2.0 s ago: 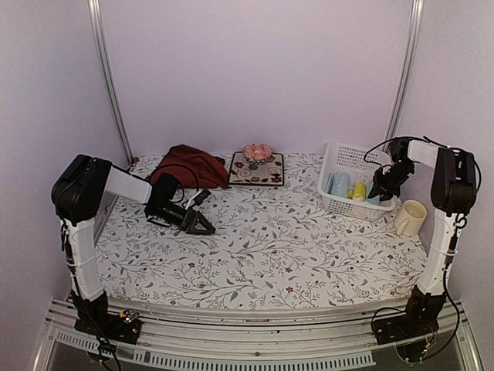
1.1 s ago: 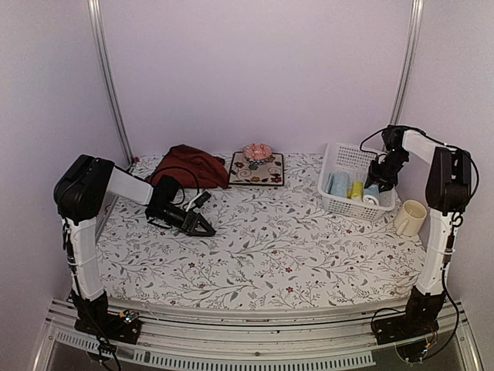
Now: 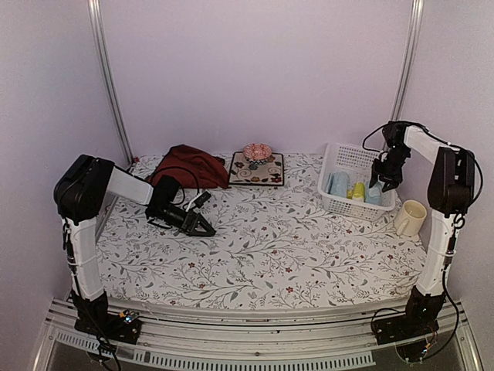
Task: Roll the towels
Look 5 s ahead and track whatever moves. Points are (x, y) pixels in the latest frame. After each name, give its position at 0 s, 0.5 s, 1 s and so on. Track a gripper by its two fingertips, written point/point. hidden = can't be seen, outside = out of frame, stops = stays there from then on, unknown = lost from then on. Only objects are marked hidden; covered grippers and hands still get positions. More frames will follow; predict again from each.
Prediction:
white plastic basket: (357, 183) (357, 183) (357, 183) (357, 183) (357, 183) (357, 183) (360, 182) (371, 181) (376, 180) stops
blue patterned rolled towel: (374, 194) (374, 194) (374, 194) (375, 195) (375, 194) (375, 194) (378, 193) (386, 190) (391, 188) stops
yellow rolled towel: (357, 192) (357, 192) (357, 192) (357, 192) (357, 192) (357, 192) (360, 192) (369, 190) (374, 189) stops
light blue rolled towel: (338, 185) (338, 185) (338, 185) (338, 185) (338, 185) (338, 185) (341, 185) (353, 185) (358, 185) stops
robot's left gripper: (211, 234)/(215, 233) (212, 234)/(215, 233) (212, 234)/(215, 233) (212, 234)/(215, 233) (212, 233)/(215, 232) (197, 207)/(206, 209) (172, 185)/(186, 187) (166, 177)/(181, 180) (159, 167)/(173, 174) (143, 172)/(161, 177) (145, 181)/(157, 182)
robot's right gripper: (370, 187)/(382, 191) (358, 171)/(371, 174) (357, 186)/(369, 189) (358, 190)/(371, 193) (332, 168)/(358, 167) (317, 177)/(343, 170) (325, 189)/(350, 181) (342, 188)/(366, 180) (346, 183)/(370, 173) (322, 170)/(349, 163) (287, 174)/(314, 165)

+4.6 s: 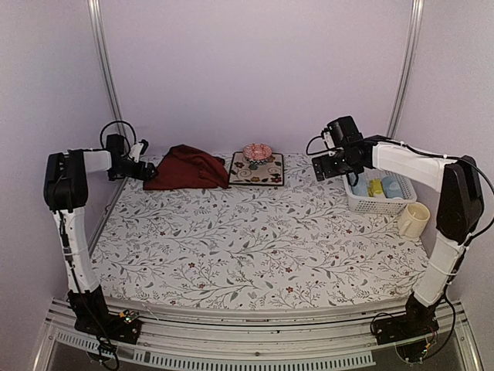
dark red towel: (189, 169) (189, 169) (190, 171) (186, 191) (187, 221) (190, 239) (190, 238) (190, 238) (190, 238) (196, 241) (206, 247)
robot's left gripper: (141, 170)/(157, 174) (147, 182)/(157, 183) (156, 185)/(156, 185) (163, 164)/(163, 164) (182, 238)/(182, 238) (181, 244)/(179, 270) (141, 209)/(154, 221) (144, 230)/(152, 230) (152, 229)/(153, 229) (184, 195)/(184, 195) (212, 254)/(210, 257)
robot's right gripper: (315, 172)/(342, 165) (282, 177)/(309, 167) (282, 177)/(309, 166) (282, 166)/(313, 151) (233, 211)/(256, 182) (228, 235)/(251, 208) (227, 238)/(250, 212) (228, 236)/(251, 211) (228, 237)/(251, 212) (235, 229)/(260, 203) (278, 190)/(308, 165)

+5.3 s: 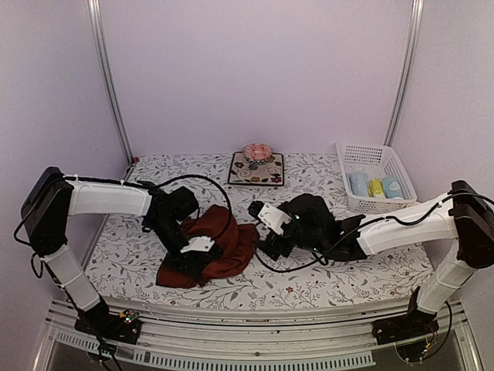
dark red towel: (208, 248) (208, 248) (208, 248) (208, 248) (208, 248) (213, 245) (222, 239) (230, 235) stops
robot's left gripper: (203, 276)/(201, 280) (198, 275)/(197, 277) (198, 274)/(197, 276) (199, 273)/(198, 275) (199, 273)/(198, 275) (202, 267)/(197, 278) (191, 250)/(182, 281) (176, 255)/(171, 284) (164, 260)/(162, 289) (160, 258)/(162, 282) (156, 263)/(158, 278)
robot's right gripper: (254, 241)/(271, 213) (250, 260)/(257, 237) (245, 265)/(248, 248) (246, 267)/(247, 257) (244, 267)/(245, 261) (248, 254)/(248, 254) (285, 199)/(285, 198) (326, 180)/(327, 180) (326, 186)/(326, 185) stops

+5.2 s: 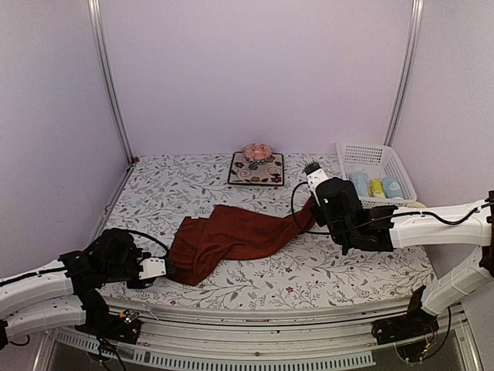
dark red towel: (231, 238) (231, 238) (234, 235) (242, 217) (226, 207) (228, 206) (222, 204) (212, 223) (213, 227) (220, 225) (222, 222)
robot's left gripper: (158, 261)/(159, 273) (158, 272)/(158, 277) (157, 265)/(157, 265) (134, 182)/(134, 182) (96, 150)/(96, 150) (97, 161)/(97, 161) (104, 164)/(104, 164) (89, 154)/(89, 154) (91, 162)/(91, 162) (121, 190)/(121, 190) (123, 180)/(123, 180)
robot's right gripper: (324, 189)/(324, 189) (323, 190)/(324, 190) (323, 190)/(324, 190) (345, 164)/(345, 164) (344, 143)/(344, 143) (341, 143)/(341, 143) (342, 142)/(342, 142) (319, 148)/(319, 147) (331, 146)/(331, 146) (319, 183)/(320, 183) (309, 173)/(309, 173)

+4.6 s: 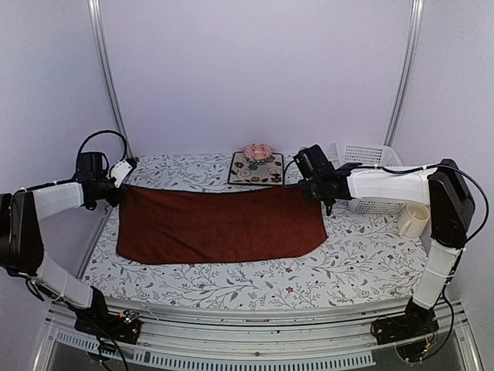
dark red towel: (221, 225) (222, 221) (216, 228) (209, 235) (230, 225) (228, 224) (228, 219) (230, 225) (230, 226) (229, 220) (230, 219)
robot's left gripper: (122, 187)/(122, 187) (122, 180)/(122, 180) (113, 175)/(113, 175) (91, 179)/(91, 179) (112, 187)/(112, 187) (127, 187)/(127, 187) (128, 183)/(128, 183) (132, 192)/(132, 192) (129, 198)/(129, 198) (128, 184)/(128, 184) (132, 179)/(132, 179)
robot's right gripper: (316, 182)/(316, 182) (309, 172)/(309, 172) (315, 156)/(315, 156) (327, 186)/(327, 185) (356, 172)/(356, 172) (323, 184)/(323, 184) (327, 175)/(327, 175) (324, 178)/(324, 178) (331, 185)/(331, 185) (335, 186)/(336, 186) (336, 185)/(337, 185)

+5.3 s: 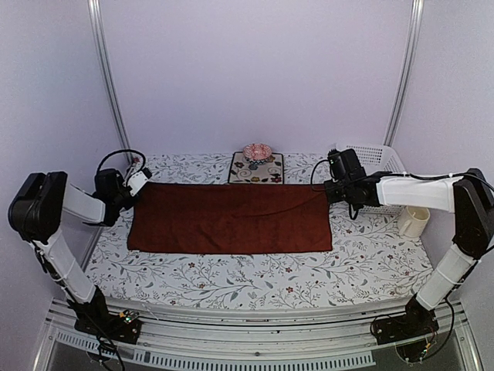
dark red towel: (230, 219) (230, 220) (230, 221) (230, 221) (230, 227) (230, 232) stops
robot's left gripper: (132, 183)/(132, 183) (128, 194)/(128, 194) (122, 193)/(122, 193) (124, 193)/(124, 193) (123, 202)/(123, 202) (126, 222)/(126, 222) (126, 227)/(126, 227) (125, 231)/(125, 231) (124, 235)/(124, 235) (124, 239)/(124, 239) (123, 240)/(123, 240)
robot's right gripper: (337, 186)/(337, 186) (336, 198)/(336, 198) (336, 189)/(336, 189) (336, 188)/(336, 188) (334, 200)/(334, 200) (335, 223)/(335, 223) (335, 229)/(335, 229) (342, 229)/(342, 229) (339, 237)/(340, 237) stops

